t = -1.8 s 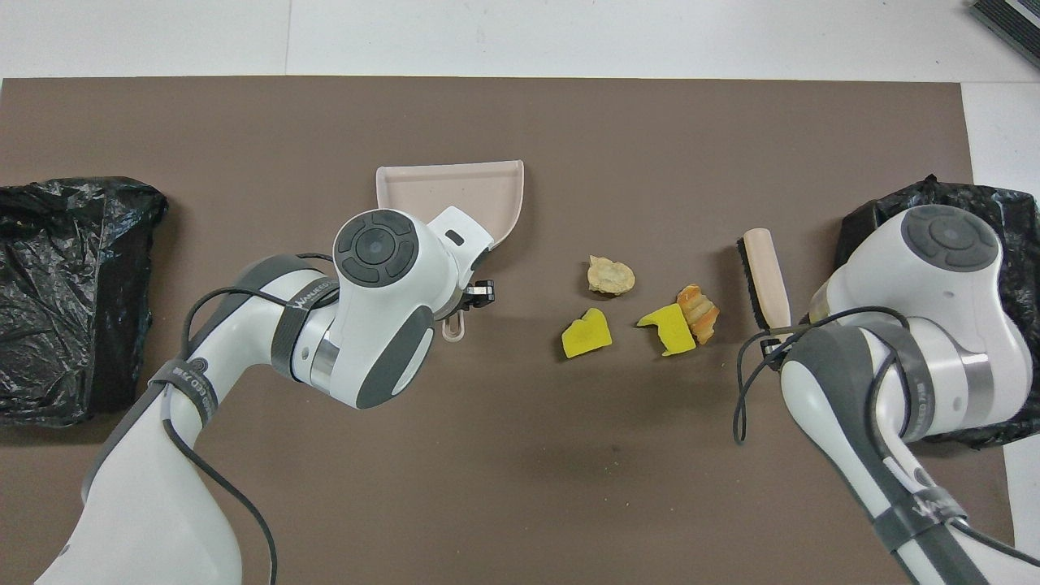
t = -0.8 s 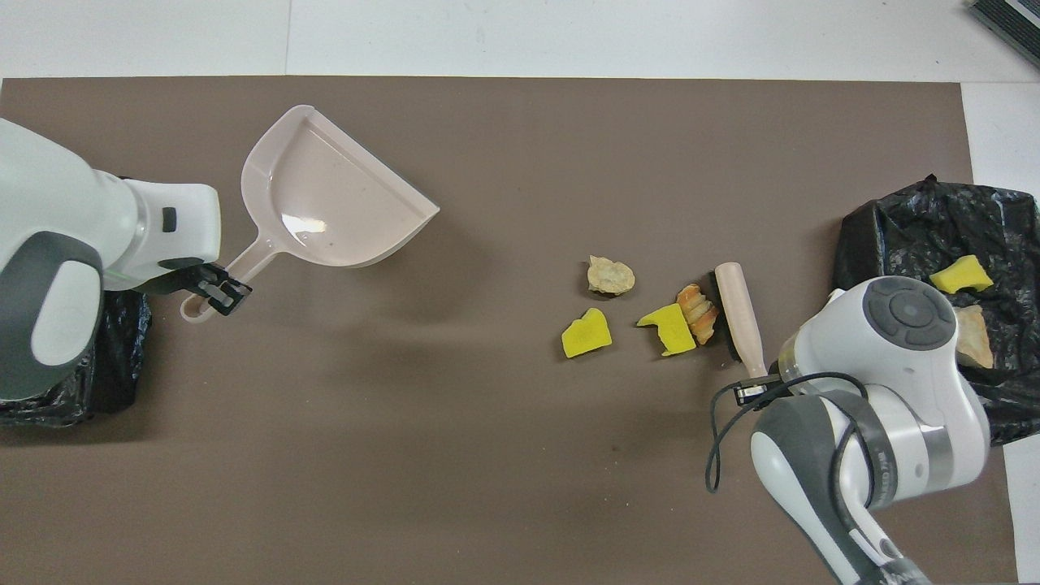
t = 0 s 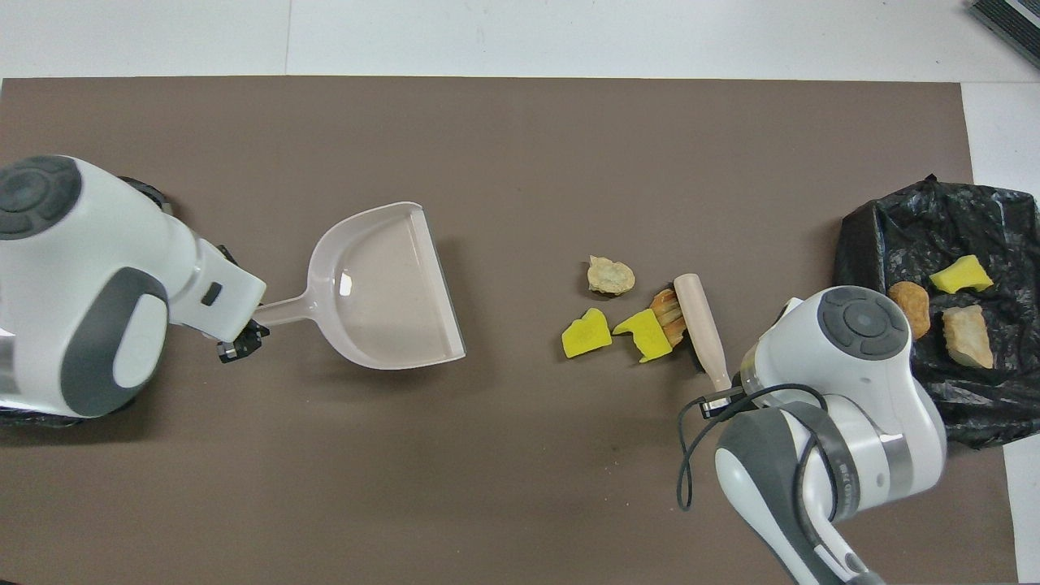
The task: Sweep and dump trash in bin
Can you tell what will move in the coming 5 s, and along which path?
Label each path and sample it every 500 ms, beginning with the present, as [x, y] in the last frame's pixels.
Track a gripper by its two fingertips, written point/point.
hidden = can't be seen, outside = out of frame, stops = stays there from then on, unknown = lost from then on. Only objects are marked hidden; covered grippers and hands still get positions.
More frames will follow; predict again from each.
beige dustpan: [367, 291] [406, 314] [429, 327] [429, 327] [428, 327] [426, 323] [423, 316] [422, 313] [422, 312] [421, 311] [415, 307]
beige hand brush: [713, 361] [684, 370] [656, 375] [604, 373] [538, 364] [545, 341] [626, 312] [651, 304] [564, 335] [510, 357] [545, 348]
yellow sponge piece: [585, 333] [562, 336] [540, 336] [503, 328] [464, 320] [454, 315] [453, 308] [452, 304] [437, 308] [418, 307] [419, 289]
notched yellow sponge piece: [644, 333] [617, 343] [592, 349] [549, 357] [491, 369] [468, 364] [468, 356] [468, 351] [450, 354] [422, 351] [416, 333]
orange croissant piece: [668, 315] [640, 325] [616, 329] [568, 328] [507, 326] [502, 322] [517, 322] [517, 322] [495, 336] [463, 353] [460, 342]
pale bread piece: [609, 276] [609, 276] [609, 274] [605, 269] [601, 267] [601, 267] [601, 267] [584, 272] [515, 295] [455, 312] [484, 297]
robot's left gripper: [260, 326]/[255, 305] [322, 351]/[317, 331] [338, 361]/[333, 341] [338, 361]/[333, 342] [337, 361]/[332, 341] [337, 358]/[331, 339] [337, 357]/[330, 338] stops
robot's right gripper: [744, 410]/[727, 414] [703, 423]/[687, 428] [686, 426]/[670, 429] [636, 422]/[620, 423] [541, 416]/[525, 416] [540, 399]/[523, 398] [656, 357]/[638, 358] [688, 343]/[671, 347] [593, 377]/[578, 383] [529, 406]/[514, 414] [589, 395]/[573, 402]

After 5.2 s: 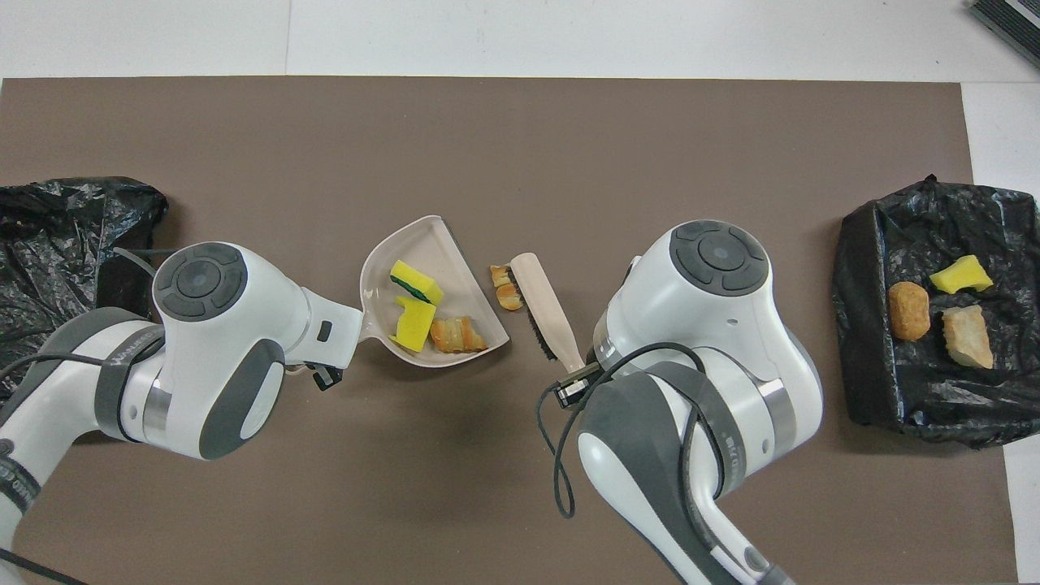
beige dustpan: [411, 302] [405, 296] [413, 304] [412, 303] [399, 292] [357, 269] [274, 236] [147, 239] [26, 264] [0, 288] [0, 301]
beige hand brush: [567, 343] [567, 328] [548, 340] [513, 353] [488, 365] [503, 365] [504, 418] [484, 471] [477, 475] stops
yellow sponge piece: [416, 283] [408, 275] [418, 283] [416, 281] [403, 270] [361, 248] [269, 218] [143, 219] [29, 237] hidden hidden
notched yellow sponge piece: [413, 323] [408, 317] [413, 325] [410, 324] [402, 313] [363, 291] [281, 260] [155, 263] [39, 280] hidden hidden
orange croissant piece: [457, 335] [452, 327] [457, 336] [454, 336] [442, 323] [411, 294] [332, 254] [207, 249] [68, 271] [2, 306] [10, 315]
pale bread piece: [507, 288] [509, 286] [501, 294] [475, 297] [464, 290] [421, 256] [333, 212] [206, 205] [63, 227] [4, 263] [5, 280]
robot's left gripper: [332, 354]/[323, 336] [329, 351]/[318, 334] [330, 351]/[321, 333] [329, 352]/[321, 334] [326, 348]/[316, 331] [290, 333]/[278, 317] [207, 314]/[190, 302] [64, 338]/[48, 327] outside outside outside
robot's right gripper: [602, 393]/[585, 400] [601, 373]/[585, 380] [575, 383]/[559, 388] [553, 396]/[538, 403] [511, 420]/[495, 426] [539, 418]/[521, 423] [532, 486]/[513, 489] [491, 537]/[473, 537] [496, 531]/[468, 533] [513, 523]/[447, 527] [570, 479]/[496, 491]

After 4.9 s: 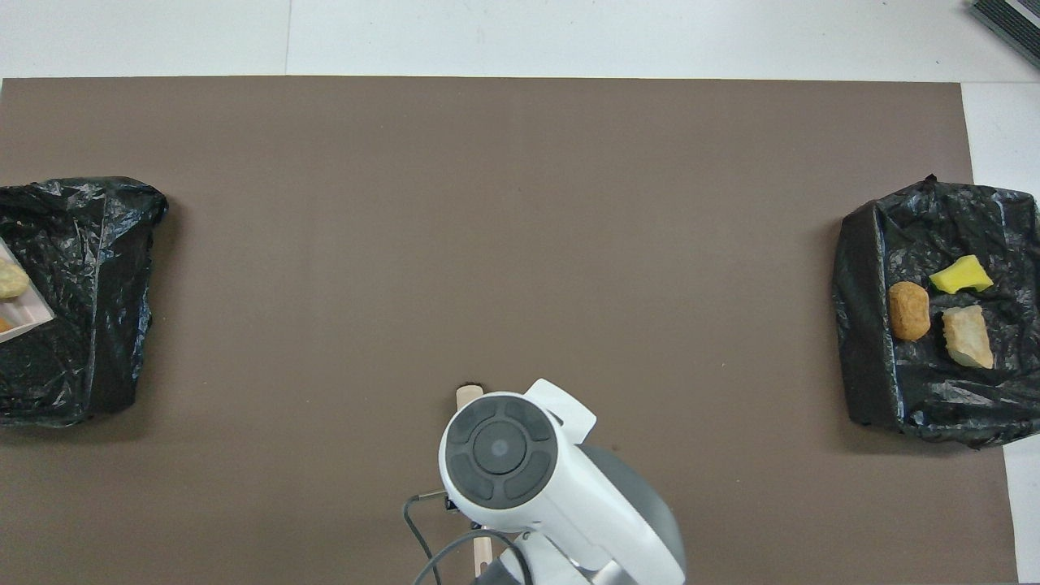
beige dustpan: [0, 299] [0, 312] [0, 309] [0, 285] [0, 254] [0, 238] [0, 217] [0, 198] [2, 238] [22, 218] [107, 198]
yellow sponge piece: hidden hidden [0, 280] [6, 280] [42, 273] [42, 273] [42, 273] [42, 273] [42, 273] hidden [42, 273]
notched yellow sponge piece: hidden hidden hidden hidden [0, 302] [4, 293] [12, 280] [17, 275] [19, 275] hidden [2, 275]
orange croissant piece: [0, 325] [88, 242] [89, 249] [89, 249] [89, 249] [89, 249] [89, 249] [89, 249] [89, 249] [89, 249] hidden
pale bread piece: [5, 280] hidden hidden [52, 338] [70, 332] stops
robot's right gripper: [561, 485]/[487, 495] [644, 409]/[569, 432] [770, 330]/[696, 364] [873, 294]/[797, 326] [936, 260]/[854, 285] [986, 251]/[901, 270] [996, 273]/[906, 268] [999, 272]/[910, 265] [1000, 271]/[911, 264] [992, 269]/[903, 263] [991, 268]/[901, 263]

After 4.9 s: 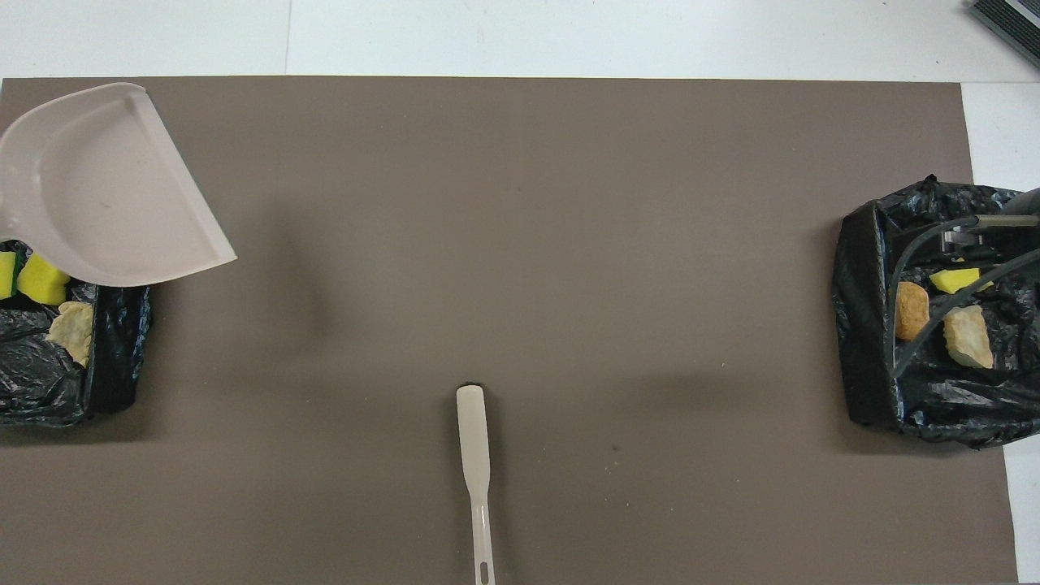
beige dustpan: [88, 198] [248, 198] [387, 195] [456, 208] [486, 236] [492, 247] stops
robot's left gripper: outside [187, 287]/[164, 272] [376, 284]/[353, 282] [476, 288]/[456, 288] [497, 315]/[477, 315] [507, 316]/[471, 315] [479, 286]/[417, 291] [364, 264]/[294, 277] [258, 273]/[180, 280] [194, 276]/[111, 283] [112, 289]/[25, 291]
robot's right gripper: [991, 268]/[901, 263] [1016, 295]/[924, 287] [1019, 288]/[926, 281] stops

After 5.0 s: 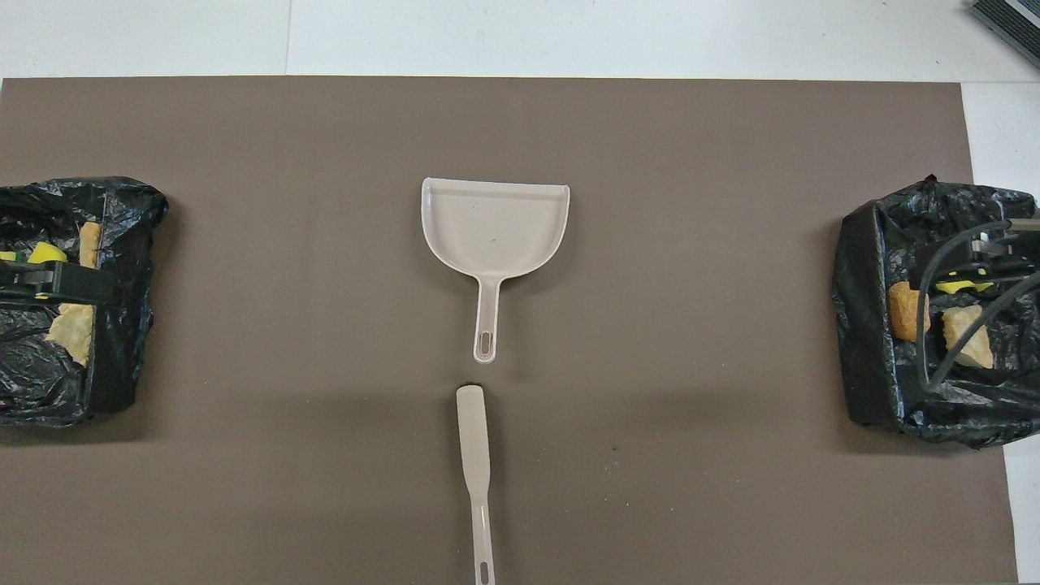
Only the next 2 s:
robot's left gripper: [111, 289]/[24, 291] [88, 282]/outside [66, 280]/outside [75, 283]/outside [84, 284]/outside

